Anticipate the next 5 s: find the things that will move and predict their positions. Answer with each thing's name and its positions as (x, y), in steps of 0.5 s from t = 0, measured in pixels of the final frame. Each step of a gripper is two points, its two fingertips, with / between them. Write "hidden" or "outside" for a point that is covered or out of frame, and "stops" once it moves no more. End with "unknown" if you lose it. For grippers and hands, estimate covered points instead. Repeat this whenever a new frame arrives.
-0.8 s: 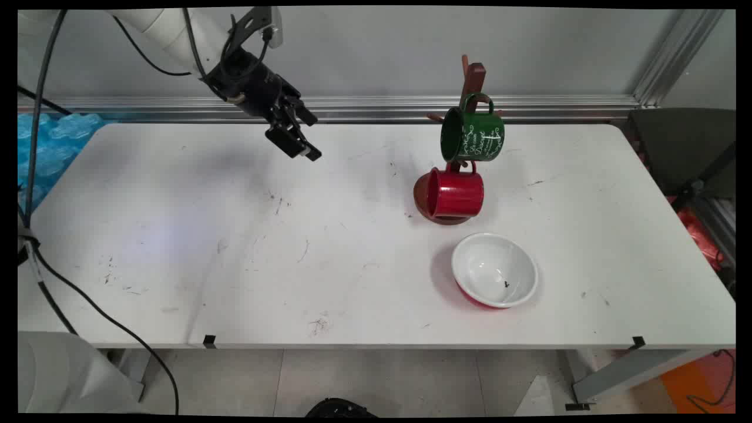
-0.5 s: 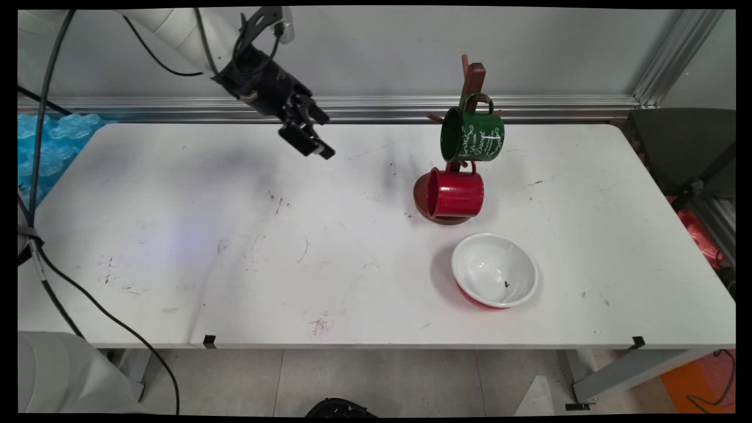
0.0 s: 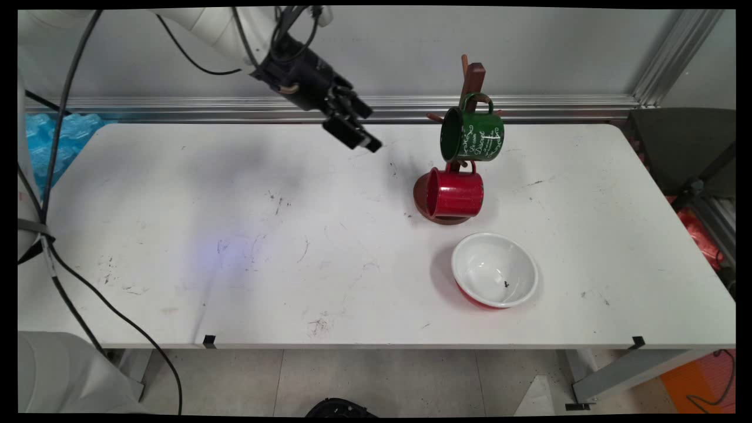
green mug: (472, 134) (472, 134) (472, 134) (472, 134) (472, 134) (479, 126) (485, 134) (490, 138) (491, 143) (457, 160) (393, 171)
black robot gripper: (378, 147)/(370, 113) (409, 152)/(399, 117) (440, 157)/(429, 122) (460, 157)/(448, 126) (474, 154)/(461, 129) (476, 147)/(468, 137) (483, 156)/(475, 145) (487, 160)/(478, 148) (488, 165)/(479, 153) (450, 183)/(445, 169) (382, 191)/(382, 177)

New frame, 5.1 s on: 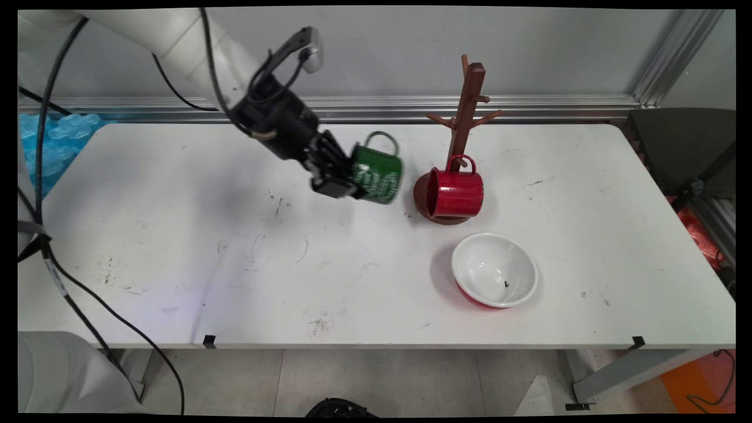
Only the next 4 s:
green mug: (375, 173) (328, 164) (302, 159) (290, 151) (293, 152) (301, 160) (310, 168) (316, 173) (314, 182)
black robot gripper: (363, 193)/(363, 179) (314, 183)/(317, 169) (285, 173)/(290, 161) (271, 162)/(278, 151) (275, 164)/(282, 153) (284, 172)/(291, 161) (294, 180)/(300, 169) (299, 185)/(306, 174) (296, 190)/(310, 175)

